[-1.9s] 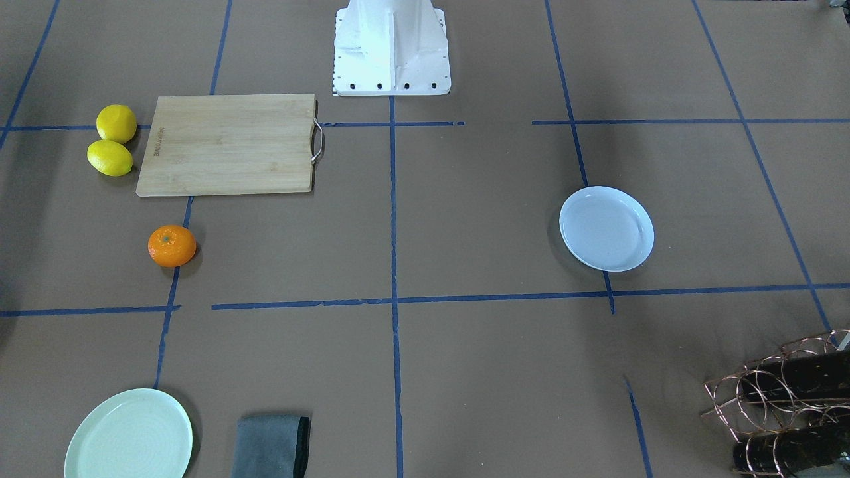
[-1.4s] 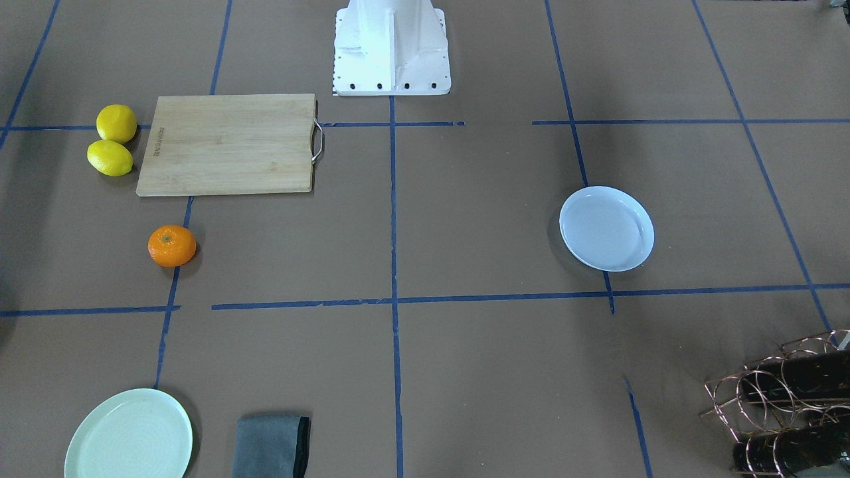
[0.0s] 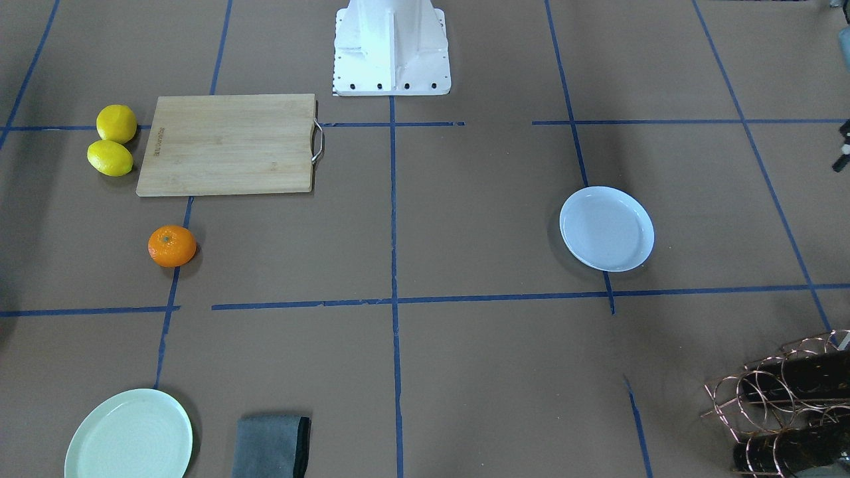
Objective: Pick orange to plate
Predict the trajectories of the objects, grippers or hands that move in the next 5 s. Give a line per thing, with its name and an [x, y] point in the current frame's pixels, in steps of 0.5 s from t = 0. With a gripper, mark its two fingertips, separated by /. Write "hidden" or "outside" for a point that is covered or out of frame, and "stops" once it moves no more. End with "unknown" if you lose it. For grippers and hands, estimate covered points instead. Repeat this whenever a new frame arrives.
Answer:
pale blue plate: [606, 228] [606, 228] [606, 228] [606, 228] [606, 228] [603, 229] [559, 233] [516, 237] [474, 240] [441, 239] [408, 238]
robot's left gripper: outside/[838, 174] [782, 214]/[734, 193] [696, 225]/[669, 219] [668, 231]/[642, 228] [661, 235]/[636, 232] [657, 238]/[635, 235] [642, 236]/[641, 235] [613, 231]/[611, 231] [518, 244]/[517, 244] [445, 242]/[443, 241] [441, 241]/[439, 241]

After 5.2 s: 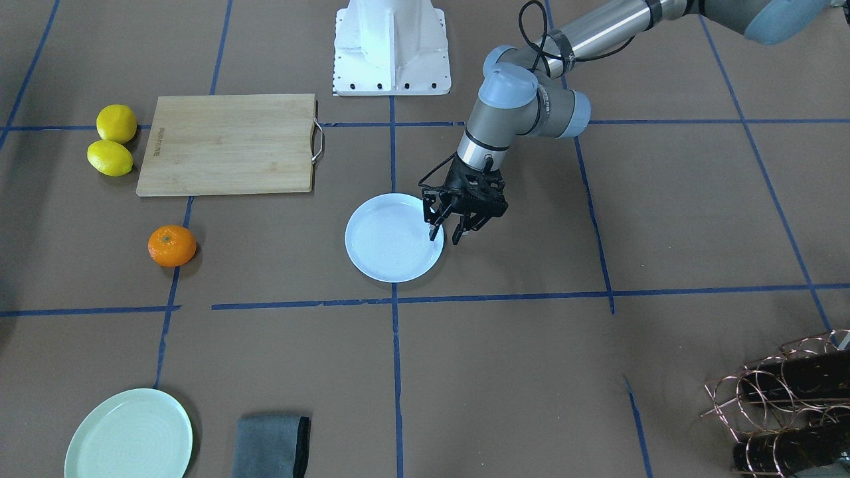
robot's left gripper: [448, 242]/[434, 239] [513, 246]/[466, 233] [701, 247]/[645, 227] outside/[824, 207] outside outside outside stops
robot's right gripper: outside outside outside outside outside outside outside [62, 211]/[5, 230] [168, 225]/[116, 237] [185, 232]/[133, 242] [194, 242]/[143, 252]

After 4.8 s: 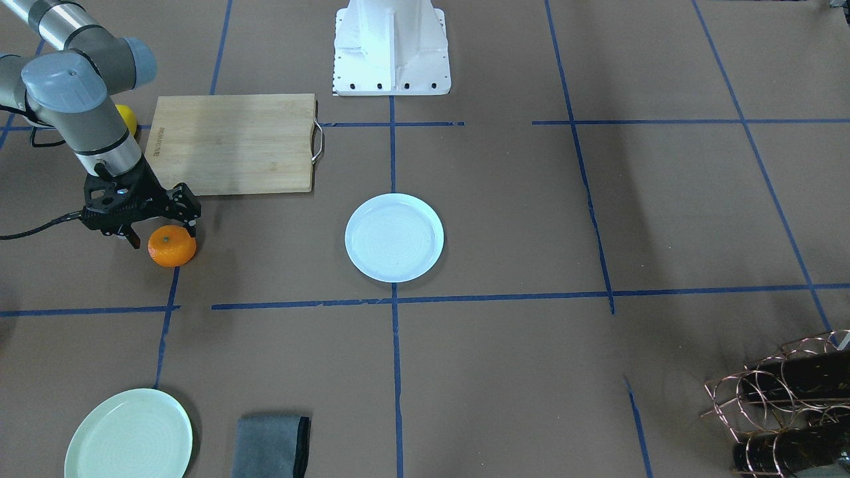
orange: [171, 246] [173, 246] [175, 247] [218, 247] [304, 244] [392, 236] stops
robot's right gripper: [192, 236]/[141, 247] [196, 246]/[145, 256] [197, 247]/[149, 255] [227, 252]/[185, 259] [340, 246]/[298, 247] [412, 243]/[373, 240] [410, 242]/[372, 238] [418, 238]/[373, 234] [386, 241]/[334, 239] [209, 243]/[142, 252] outside

